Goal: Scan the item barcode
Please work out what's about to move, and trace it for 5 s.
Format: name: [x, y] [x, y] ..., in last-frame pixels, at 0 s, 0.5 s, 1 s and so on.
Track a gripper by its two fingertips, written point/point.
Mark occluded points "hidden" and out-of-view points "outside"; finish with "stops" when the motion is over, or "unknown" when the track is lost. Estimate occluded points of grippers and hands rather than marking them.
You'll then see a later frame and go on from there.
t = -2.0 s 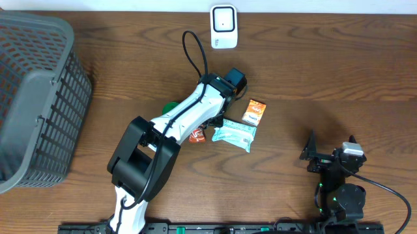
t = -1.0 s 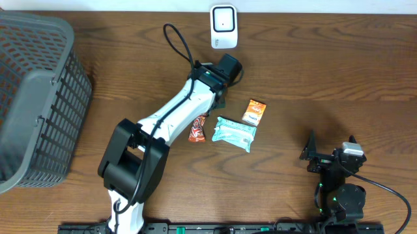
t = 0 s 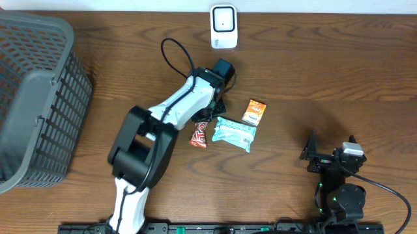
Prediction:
robot's left gripper: [205, 116]/[206, 115] [201, 104]/[202, 104] [199, 130]/[200, 129] [201, 133]/[202, 133] [205, 105]/[206, 105] [200, 129]/[201, 129] [204, 99]/[207, 98] [139, 34]/[168, 27] [5, 28]/[44, 11] outside/[2, 64] outside
robot's right gripper: [313, 131]/[348, 136] [313, 131]/[348, 136] [313, 131]/[348, 136] [313, 131]/[348, 136] [313, 131]/[348, 136] [313, 131]/[348, 136] [313, 131]/[348, 136] [313, 131]/[348, 136] [314, 130]/[349, 136] [293, 133]/[322, 131] [284, 134]/[311, 142]

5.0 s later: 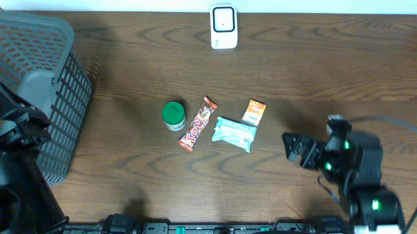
light teal wipes pack: [234, 134] [234, 134] [234, 134] [234, 134] [231, 135] [225, 137] [222, 137] stops
robot's right gripper: [284, 134]/[311, 142] [261, 123]/[283, 132] [247, 133]/[250, 135] [247, 119]/[252, 120] [250, 122]/[250, 122] [238, 147]/[238, 147] [217, 156]/[220, 157] [213, 128]/[236, 124] [221, 125]/[242, 124] [215, 130]/[233, 129] [223, 134]/[225, 134]

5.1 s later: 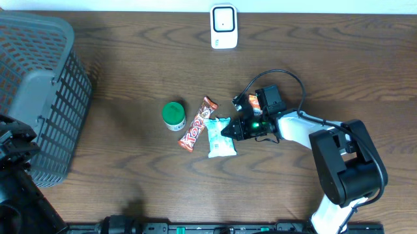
light teal wipes pack: [220, 137] [223, 136] [232, 129] [241, 122] [261, 77] [266, 58] [257, 50] [243, 34] [227, 20] [225, 19] hidden
robot's left gripper: outside outside outside outside outside outside [20, 221]/[63, 199] outside/[74, 222] stops
robot's right gripper: [223, 134]/[223, 134] [226, 131]/[226, 131] [239, 125]/[239, 125] [247, 129]/[247, 129] [269, 72]/[269, 72] [272, 58]/[272, 58] [256, 59]/[256, 59] [242, 36]/[242, 36] [223, 10]/[223, 10] [221, 17]/[221, 17] [247, 8]/[247, 8]

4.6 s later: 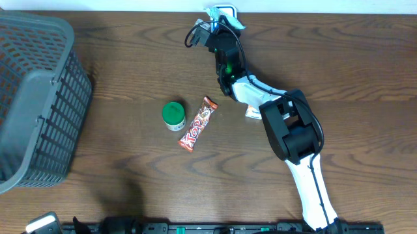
light teal wipes pack: [225, 19] hidden hidden [405, 120] [407, 125] stops
robot's left gripper: outside/[74, 222] outside/[74, 222] outside/[73, 227] outside/[73, 232] stops
robot's right gripper: [222, 17]/[222, 17] [264, 6]/[264, 6] [403, 72]/[403, 72] [409, 113]/[416, 115] [385, 94]/[416, 109] [327, 62]/[331, 63] [272, 87]/[272, 87] [272, 91]/[272, 91] [254, 92]/[254, 92] [249, 110]/[249, 110] [244, 104]/[244, 104]

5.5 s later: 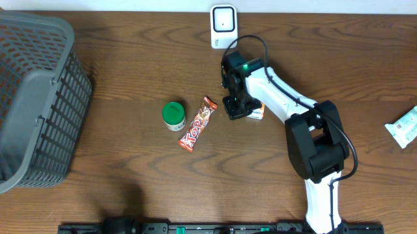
small orange packet: [255, 107] [260, 107] hidden hidden hidden hidden [266, 105] stops
robot's right gripper: [240, 116]/[240, 116] [273, 119]/[273, 119] [269, 121]/[269, 121] [257, 119]/[258, 119] [282, 119]/[282, 119] [271, 96]/[271, 96] [264, 99]/[264, 99] [262, 105]/[262, 105] [264, 92]/[264, 92] [271, 99]/[271, 99] [270, 102]/[270, 102]

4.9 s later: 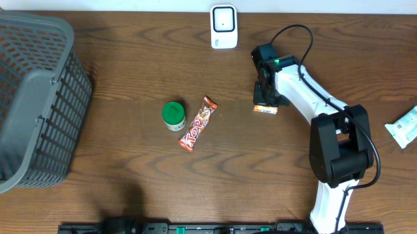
small orange packet: [266, 105] [266, 106] [266, 106] [266, 106] [266, 106] [266, 106] [266, 107] [268, 108] [267, 110] [266, 113] [265, 116]
robot's right gripper: [270, 102]/[270, 102] [270, 106]/[270, 106] [257, 85]/[289, 90] [255, 96]/[285, 99] [252, 94]/[282, 94] [254, 98]/[283, 98] [255, 107]/[279, 107] [255, 108]/[280, 108] [258, 104]/[278, 103] [261, 108]/[277, 107] [251, 117]/[263, 118]

